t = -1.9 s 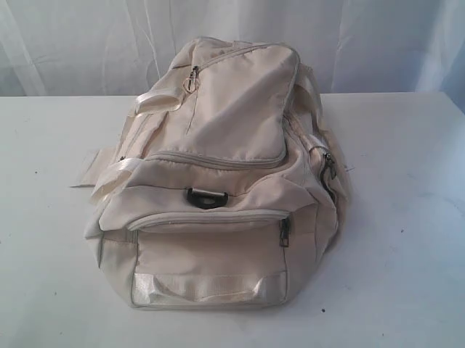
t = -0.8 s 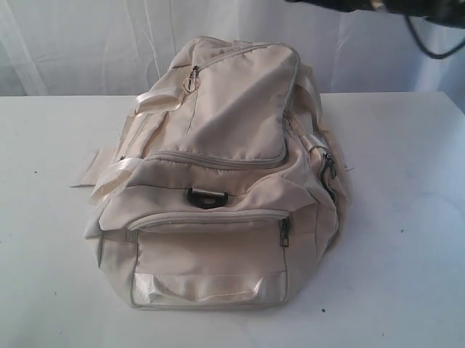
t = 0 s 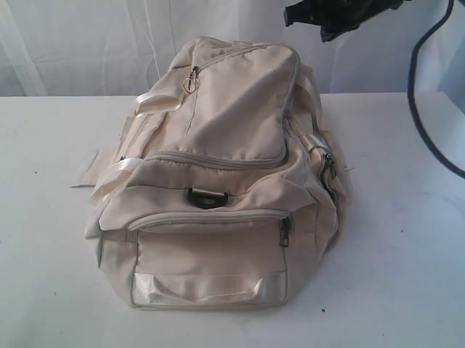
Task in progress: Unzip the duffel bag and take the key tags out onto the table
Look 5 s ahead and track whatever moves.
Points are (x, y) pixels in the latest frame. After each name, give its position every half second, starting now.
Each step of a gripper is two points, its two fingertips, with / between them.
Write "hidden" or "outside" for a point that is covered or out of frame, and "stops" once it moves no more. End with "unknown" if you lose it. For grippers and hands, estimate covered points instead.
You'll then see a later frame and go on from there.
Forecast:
cream duffel bag: (217, 181) (217, 181) (217, 181) (218, 183) (241, 210) (252, 225) (256, 232) (248, 227) (208, 209) (186, 209) (173, 209)
robot's left gripper: outside outside outside outside outside outside (111, 61)/(119, 61) (145, 94)/(150, 93) (29, 92)/(36, 90) outside outside/(30, 63)
robot's right gripper: (316, 43)/(317, 43) (187, 94)/(217, 83) (157, 186)/(183, 150) (179, 189)/(181, 185) (282, 237)/(284, 232) (350, 291)/(352, 285) (350, 293)/(352, 287) (355, 268)/(357, 263) (311, 148)/(314, 145) (273, 130)/(280, 124) (311, 55)/(367, 41)

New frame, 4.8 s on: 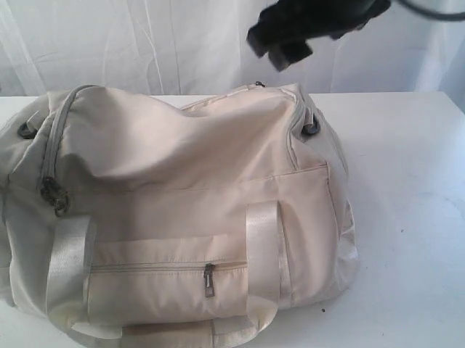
cream duffel bag: (173, 209) (173, 209) (175, 207) (178, 205) (180, 203) stops
robot's left gripper: outside/(4, 51) (32, 119)/(50, 111) (28, 91)/(32, 89) (15, 68)/(19, 66) (31, 71)/(66, 51) (69, 83)/(71, 81) (50, 46)/(52, 45) (28, 52)/(61, 36) (2, 121)/(5, 120) outside/(21, 139) outside/(16, 122)
robot's right gripper: (273, 68)/(324, 40) (280, 106)/(319, 110) (315, 100)/(319, 100) (319, 75)/(339, 78) (318, 83)/(362, 89) (308, 109)/(318, 112) (316, 84)/(319, 85) (318, 35)/(357, 42) (200, 113)/(228, 107) (78, 216)/(117, 197) (62, 205)/(103, 186)

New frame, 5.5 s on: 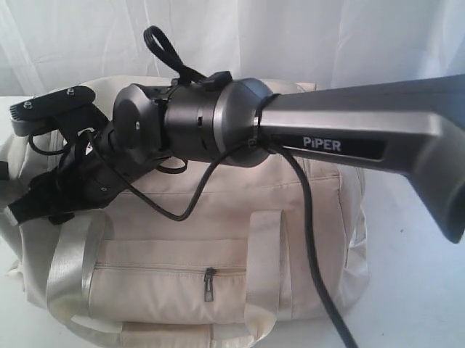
robot's left gripper: outside/(2, 158) outside/(1, 157) outside/(1, 157) outside/(3, 156) outside stops
robot's right gripper: (39, 214)/(81, 194) (63, 209)/(64, 208) (62, 166)/(63, 165) (77, 92)/(78, 92) (109, 53)/(110, 52) (141, 64)/(142, 64) (196, 80)/(197, 80) (274, 87)/(275, 87) (339, 73)/(340, 73) (332, 126)/(333, 126) (327, 210)/(328, 209)

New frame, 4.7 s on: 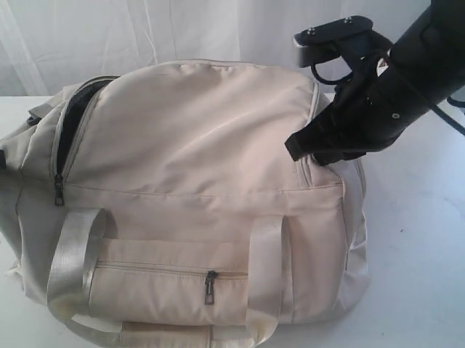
cream duffel bag: (180, 200) (180, 203) (180, 206) (180, 203) (180, 203) (180, 201) (181, 199) (180, 207) (180, 210) stops
robot's right gripper: (316, 163)/(317, 162) (319, 203)/(320, 203) (337, 264)/(342, 261) (310, 116)/(369, 105) (272, 101)/(312, 113) (287, 82)/(291, 83) (285, 83)/(286, 83) (260, 261)/(261, 259) (240, 331)/(285, 275) (189, 186)/(235, 171) (174, 209)/(212, 197)

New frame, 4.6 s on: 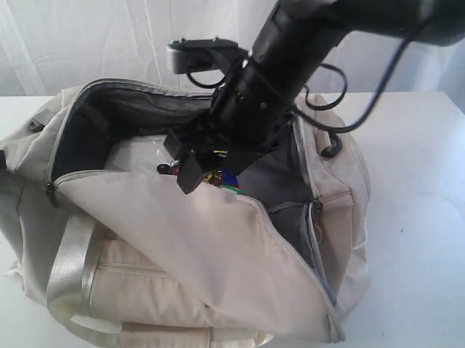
ring of colourful key tags: (202, 173) (202, 173) (202, 173) (202, 173) (202, 173) (202, 173) (198, 176) (195, 178) (191, 171) (195, 113) (282, 50)
robot's right gripper: (179, 188)/(223, 175) (180, 206)/(204, 199) (129, 216)/(130, 216) outside/(104, 338) (100, 190)/(123, 183) (81, 292)/(82, 292) (224, 153)/(225, 153) (191, 188)/(227, 174) (203, 169)/(210, 166) (198, 96)/(205, 94) outside

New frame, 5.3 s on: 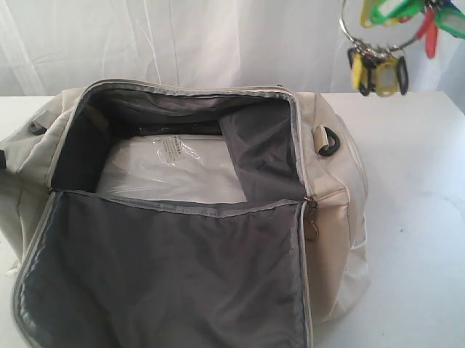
ring of colourful key tags: (400, 33) (429, 170) (428, 209) (421, 225) (415, 237) stops
robot's left gripper: outside/(0, 150) outside/(0, 150) outside/(0, 150) outside/(0, 150) outside/(0, 150) outside outside outside outside outside outside
robot's right gripper: outside outside (425, 207)/(432, 207) (410, 171)/(444, 172) (464, 85)/(464, 85) outside outside outside stops

